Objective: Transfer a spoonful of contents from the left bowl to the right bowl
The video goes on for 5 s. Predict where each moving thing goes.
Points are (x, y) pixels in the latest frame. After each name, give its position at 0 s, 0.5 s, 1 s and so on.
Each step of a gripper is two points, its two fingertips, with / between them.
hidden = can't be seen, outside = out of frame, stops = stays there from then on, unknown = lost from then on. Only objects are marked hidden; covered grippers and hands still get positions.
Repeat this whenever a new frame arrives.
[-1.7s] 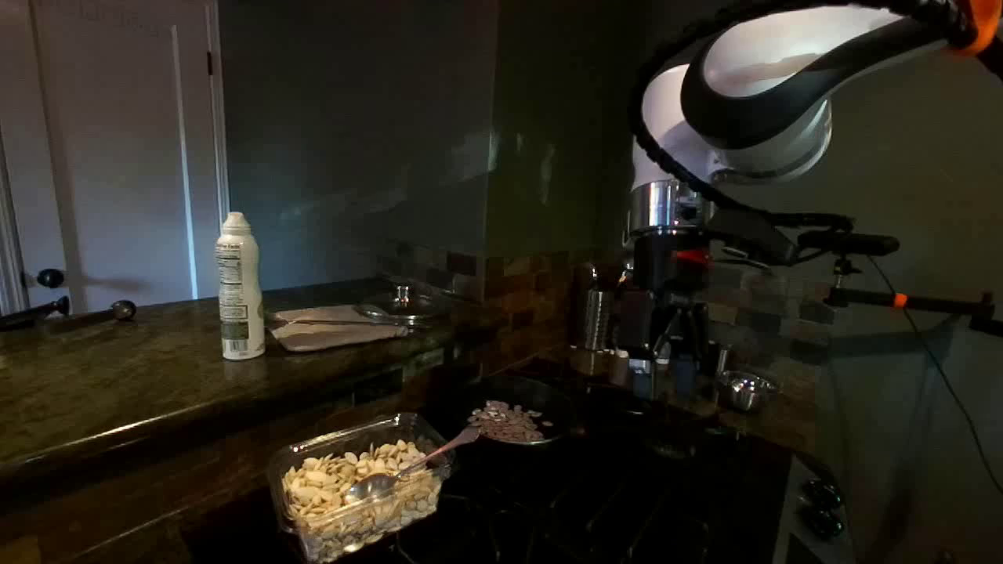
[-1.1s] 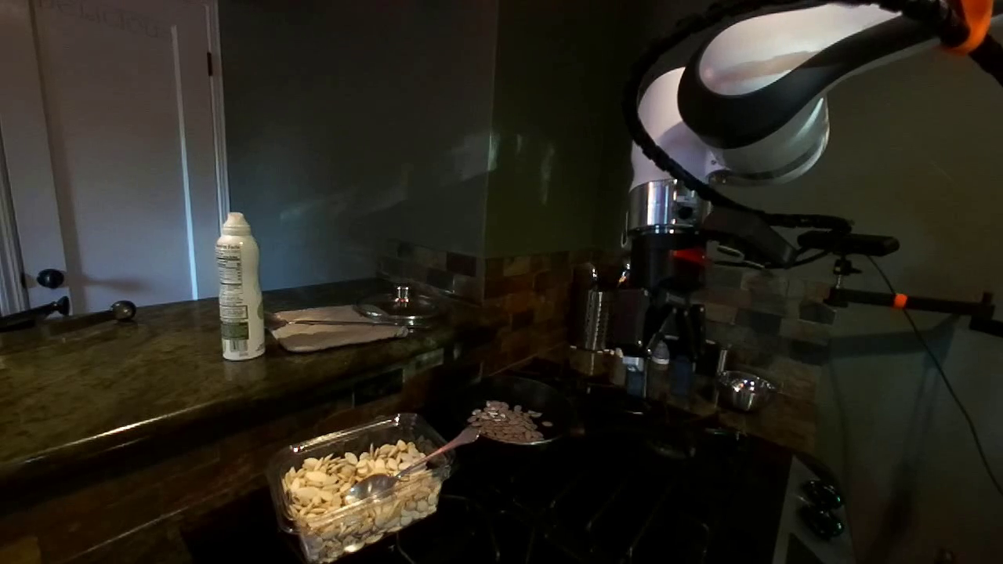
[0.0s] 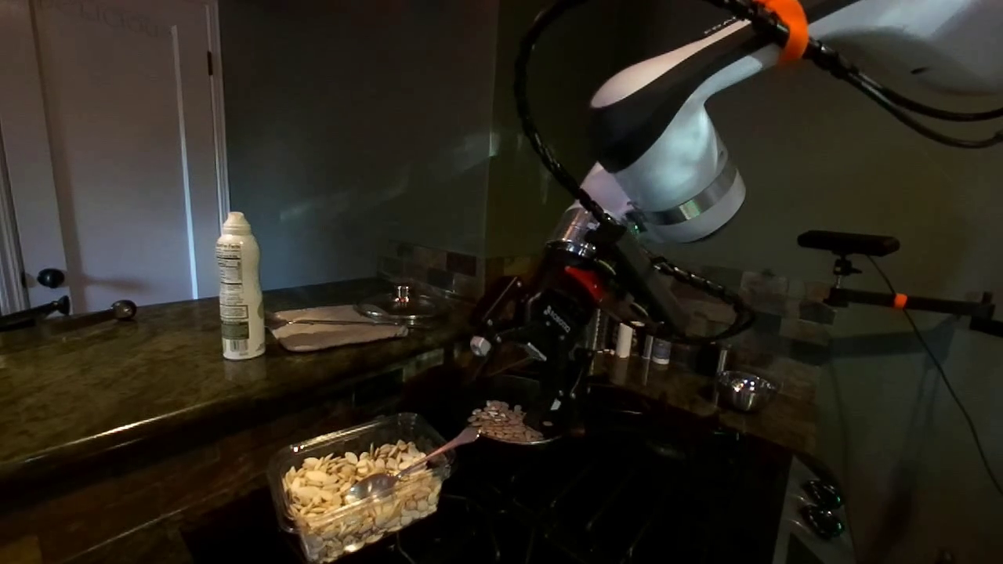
gripper: (532, 430)/(475, 391) (536, 411)/(509, 347) (514, 393)/(499, 333) (497, 393)/(484, 362) (498, 408)/(483, 385) (498, 408)/(483, 386) (499, 409)/(483, 387) (497, 428)/(479, 406) (474, 443)/(453, 419) (468, 450)/(448, 430) (463, 451)/(448, 436)

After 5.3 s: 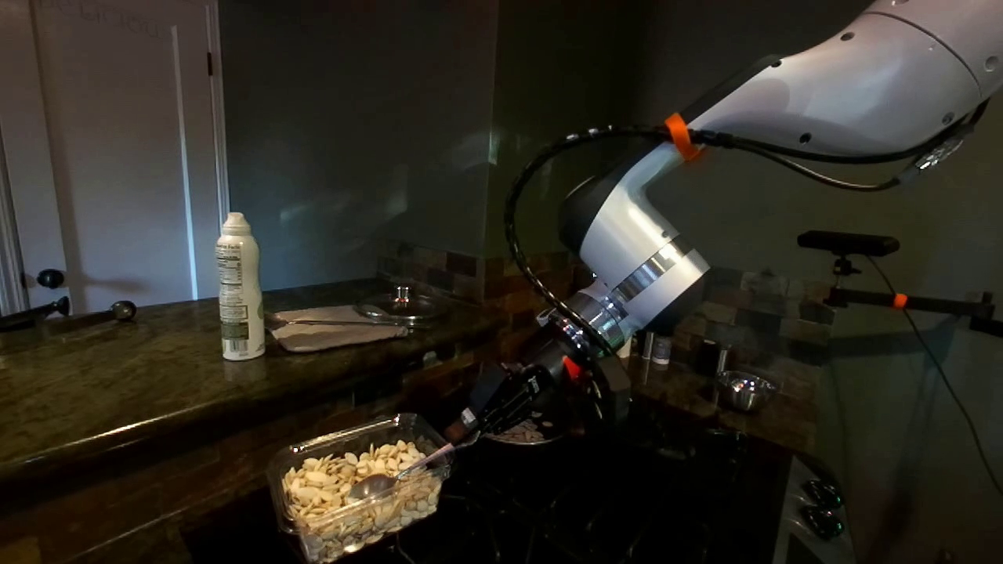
metal spoon: (407, 468) (411, 455) (414, 389) (427, 419) (427, 454) (421, 491) (407, 503) (403, 493) (414, 466) (422, 449) (426, 448)
clear plastic container of sliced almonds: (362, 487) (362, 487) (362, 487) (362, 487) (361, 494) (361, 504) (346, 507) (339, 503) (344, 495) stops
gripper: (456, 450)/(451, 445) (457, 432)/(457, 432) (456, 366)/(456, 366) (473, 404)/(473, 404) (483, 423)/(482, 424) (473, 476)/(472, 477) (449, 485)/(448, 485) (443, 487)/(442, 486) (452, 456)/(451, 454) (466, 438)/(465, 436) (464, 427)/(463, 425)

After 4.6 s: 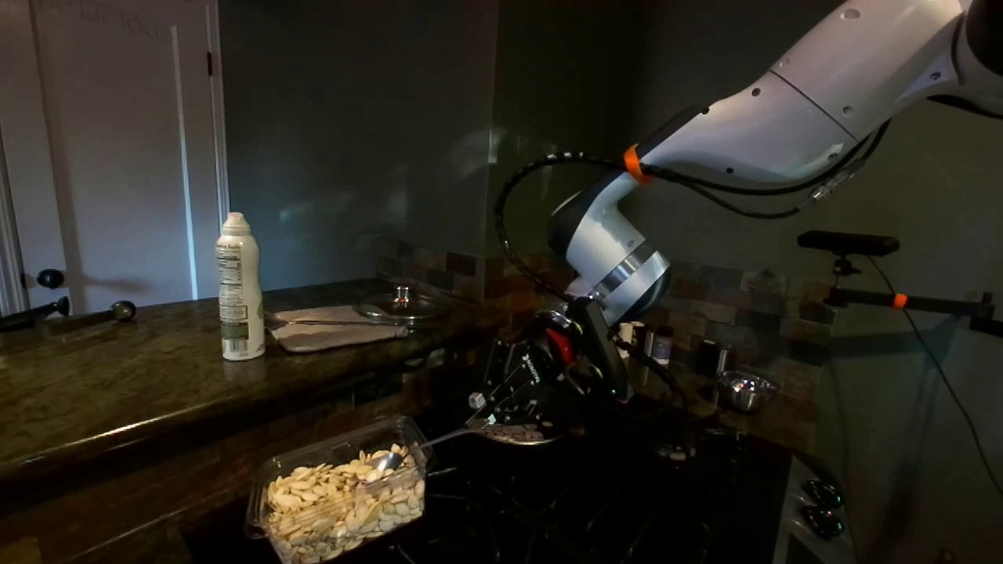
metal spoon: (423, 447) (426, 448) (429, 449) (442, 443) (458, 436) (450, 417) (487, 381) (548, 375) (548, 389) (534, 392) (534, 395)
clear plastic container of sliced almonds: (339, 492) (339, 492) (340, 492) (360, 484) (384, 475) stops
spoonful of sliced almonds: hidden hidden hidden hidden (414, 454) (404, 437) (444, 391) (509, 383) (509, 398) (499, 408) (498, 414)
gripper: (466, 435)/(465, 433) (464, 427)/(463, 425) (471, 437)/(470, 435) (485, 438)/(484, 436) (500, 426)/(499, 424) (497, 409)/(497, 407) (537, 374)/(537, 372) (598, 375)/(598, 373) (592, 384)/(591, 383) (565, 391)/(564, 390) (567, 393)/(566, 392)

